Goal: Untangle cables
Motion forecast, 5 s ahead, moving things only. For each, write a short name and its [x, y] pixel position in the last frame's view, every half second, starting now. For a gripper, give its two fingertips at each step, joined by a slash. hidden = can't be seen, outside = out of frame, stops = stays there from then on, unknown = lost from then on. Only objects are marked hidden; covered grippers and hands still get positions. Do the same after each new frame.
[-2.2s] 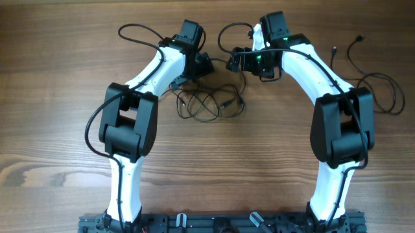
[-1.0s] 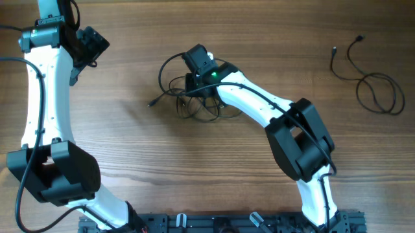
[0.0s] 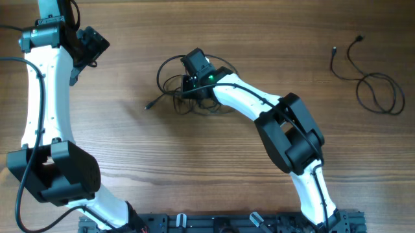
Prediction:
thick black cable: [198, 91] [179, 79] [165, 84] [152, 81] [169, 84] [185, 88] [199, 90] [204, 87] stops
thin black cable: [198, 96] [193, 63] [190, 51] [182, 45] [219, 44] [256, 43] [284, 45] [276, 61] [248, 73] [236, 78] [235, 79]
robot's right gripper: [188, 90]/[189, 90] [172, 18]/[172, 18] outside outside [227, 33]/[227, 33] outside outside outside [241, 54]/[244, 54] [240, 45]/[266, 42] [206, 63]/[225, 63]

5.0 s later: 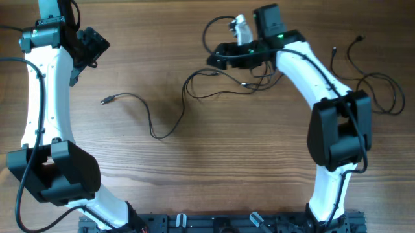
thick black cable: [204, 87] [204, 87] [204, 87] [202, 90] [200, 93] [198, 96] [196, 95] [195, 95] [186, 55] [208, 39] [231, 58]
thin black cable: [235, 79] [233, 79] [233, 79] [227, 83] [220, 87] [214, 91] [213, 91] [213, 91] [196, 81] [191, 75] [191, 75]
robot's right gripper: [206, 63]/[225, 63] [169, 86]/[191, 82] [194, 86]/[203, 86] [182, 118]/[192, 119] [155, 123]/[167, 123] [172, 112]/[187, 114] [170, 97]/[185, 101] [175, 106]/[175, 106] [186, 23]/[186, 23] [201, 1]/[202, 1] [226, 7]/[226, 6]

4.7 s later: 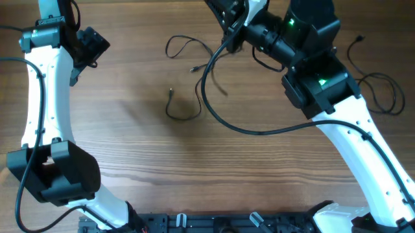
thick black cable: [224, 42] [237, 68] [248, 84] [254, 84] [273, 40] [308, 49] [325, 63] [329, 71] stops
robot's left gripper: [77, 74]/[101, 49] [77, 74]/[101, 49] [77, 70]/[100, 45] [95, 76]/[120, 55] [102, 70]/[128, 49] [103, 69]/[128, 48] [103, 69]/[128, 48] [103, 69]/[128, 48] [107, 66]/[124, 53] [132, 69]/[134, 68] [167, 57]/[191, 52]
robot's right gripper: outside [237, 28]/[238, 28] [241, 78]/[241, 78] [282, 72]/[283, 72] outside [338, 38]/[338, 38] [323, 101]/[323, 101] [317, 104]/[331, 129] [323, 76]/[340, 99] [236, 64]/[261, 74] [236, 62]/[263, 71]

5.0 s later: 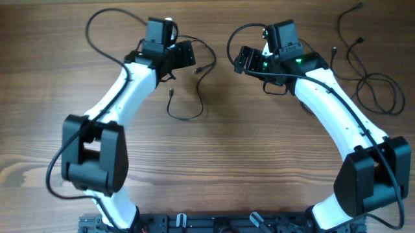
thin black cable: [191, 75] [189, 74] [188, 73] [172, 59] [169, 57] [174, 55] [179, 55] [187, 57] [187, 57] [187, 58] [182, 71]
robot's left gripper: [169, 56]/[192, 52] [170, 55]/[186, 56] [178, 52]/[186, 52] [157, 6]/[157, 6] outside outside outside outside outside outside outside
robot's right gripper: [236, 62]/[263, 71] [237, 64]/[265, 73] [238, 65]/[266, 74] [213, 58]/[235, 60] [201, 63]/[212, 45] [180, 73]/[195, 46] [171, 59]/[190, 31] [167, 49]/[185, 27] [171, 46]/[176, 39] [168, 49]/[177, 38] [173, 44]/[174, 44]

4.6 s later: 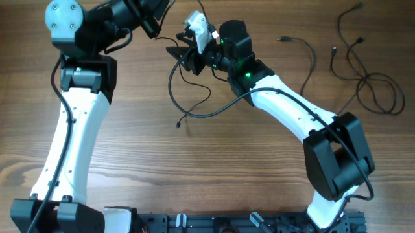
thin black cable: [187, 58] [181, 73] [175, 87] [183, 93] [207, 66] [231, 39] [257, 45] [270, 57] [277, 69] [279, 79] [279, 80]
robot's left gripper: outside outside [143, 21]/[143, 20] [131, 62]/[134, 33] [125, 62]/[139, 31] stops
robot's right gripper: [168, 49]/[177, 38] [173, 45]/[174, 45] [181, 92]/[181, 92] [183, 90]/[183, 90] [216, 39]/[216, 39] outside [277, 44]/[277, 44] [305, 31]/[306, 31] [296, 91]/[296, 91] [298, 103]/[308, 107] [292, 67]/[320, 77]

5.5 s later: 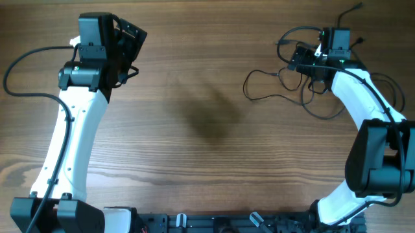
robot's left gripper: [125, 62]/[139, 31] [125, 62]/[139, 31] [125, 62]/[139, 31] [116, 82]/[132, 50] [118, 123]/[136, 95] [122, 118]/[144, 101] [120, 142]/[145, 129] [117, 144]/[144, 134] [106, 126]/[140, 123] stops

